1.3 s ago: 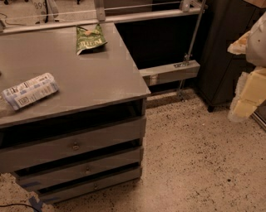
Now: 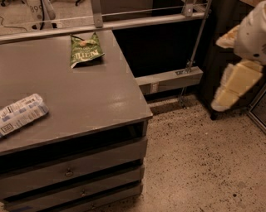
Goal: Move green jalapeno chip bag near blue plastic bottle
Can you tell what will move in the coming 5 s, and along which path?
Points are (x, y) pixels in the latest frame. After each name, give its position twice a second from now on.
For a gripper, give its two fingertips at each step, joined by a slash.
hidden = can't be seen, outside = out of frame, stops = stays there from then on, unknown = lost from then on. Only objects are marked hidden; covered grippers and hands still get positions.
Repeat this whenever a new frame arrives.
green jalapeno chip bag: (86, 51) (86, 51) (86, 51) (86, 51) (86, 51) (86, 51) (86, 51) (86, 51) (86, 51) (84, 51) (79, 51)
robot gripper with yellow fingers: (216, 108)/(217, 43) (181, 90)/(188, 33) (146, 72)/(158, 23) (120, 58)/(136, 15) (107, 52)/(125, 12) (95, 47)/(113, 10) (90, 49)/(107, 18) (85, 55)/(101, 26) (82, 57)/(96, 31) (80, 58)/(91, 38) (81, 54)/(85, 47)

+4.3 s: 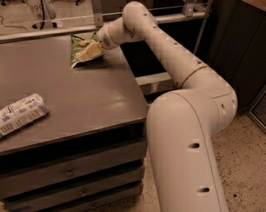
green jalapeno chip bag: (86, 51) (81, 51) (80, 52) (82, 52) (81, 54) (78, 57) (74, 69) (69, 83) (62, 90) (69, 102) (72, 107)
robot gripper with yellow fingers: (79, 59)/(93, 35) (81, 55)/(87, 44) (83, 54)/(85, 48) (85, 53)/(86, 49) (83, 52)/(84, 50) (80, 52)/(81, 50) (77, 62)/(77, 59) (71, 74)/(70, 71) (65, 79)/(64, 77) (67, 91)/(62, 74) (77, 99)/(67, 60)

